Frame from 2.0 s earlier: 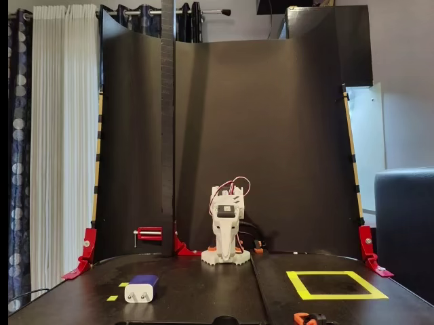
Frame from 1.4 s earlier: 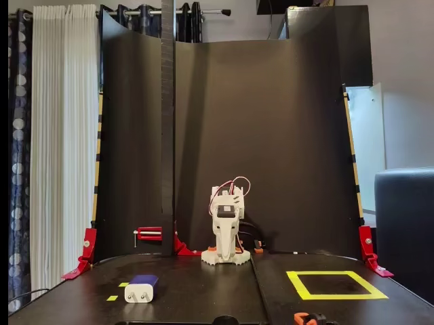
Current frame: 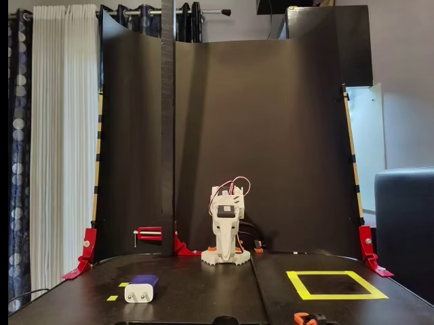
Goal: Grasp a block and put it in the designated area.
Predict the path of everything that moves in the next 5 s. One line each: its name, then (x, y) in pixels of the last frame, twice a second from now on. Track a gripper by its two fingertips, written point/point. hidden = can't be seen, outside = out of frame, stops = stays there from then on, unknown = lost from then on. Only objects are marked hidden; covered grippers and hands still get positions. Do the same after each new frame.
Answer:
gripper: (227, 263)/(227, 263) (227, 263)/(227, 263) (227, 262)/(227, 262) (217, 239)/(217, 239) (209, 228)/(209, 228) (192, 237)/(192, 237) (166, 248)/(166, 248) (138, 261)/(138, 261) (130, 274)/(151, 276) (130, 273)/(169, 276) (128, 287)/(167, 290)

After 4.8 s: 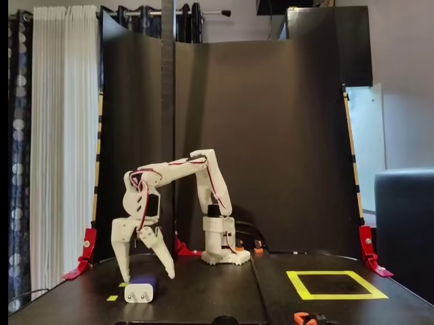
blue and white charger block: (141, 288) (141, 288) (139, 288) (142, 287) (154, 275) (167, 261) (221, 256) (277, 252) (293, 252) (309, 251) (321, 261)
gripper: (129, 281)/(168, 284) (128, 294)/(167, 297) (128, 298)/(154, 300) (129, 297)/(155, 299) (140, 271)/(167, 272) (156, 271)/(183, 272) (208, 266)/(237, 267) (262, 263)/(290, 263) (292, 256)/(317, 256) (298, 259)/(322, 259) (306, 268)/(330, 268)

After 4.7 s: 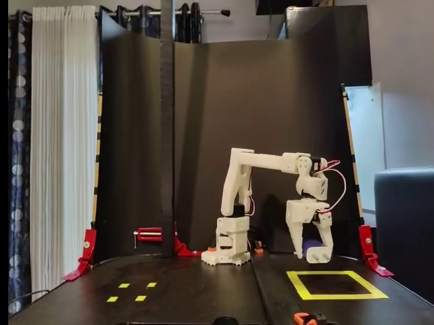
blue and white charger block: (316, 251) (322, 266) (324, 275) stops
gripper: (302, 260)/(325, 260) (308, 275)/(332, 275) (309, 284)/(331, 285) (309, 285)/(331, 286) (309, 285)/(331, 286) (308, 284)/(339, 285) (306, 270)/(338, 270) (300, 245)/(331, 244) (300, 245)/(306, 244) (299, 239)/(299, 239) (277, 223)/(278, 223)

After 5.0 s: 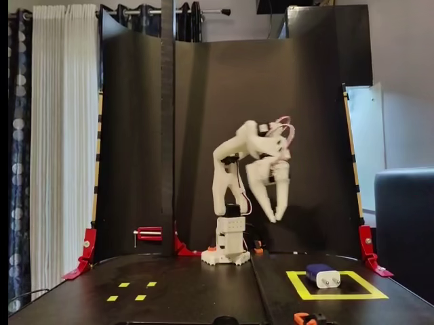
gripper: (277, 223)/(278, 223) (249, 223)/(249, 223) (234, 208)/(234, 208) (231, 213)/(231, 213) (229, 233)/(229, 233) (228, 245)/(228, 245) (227, 262)/(227, 262) stops

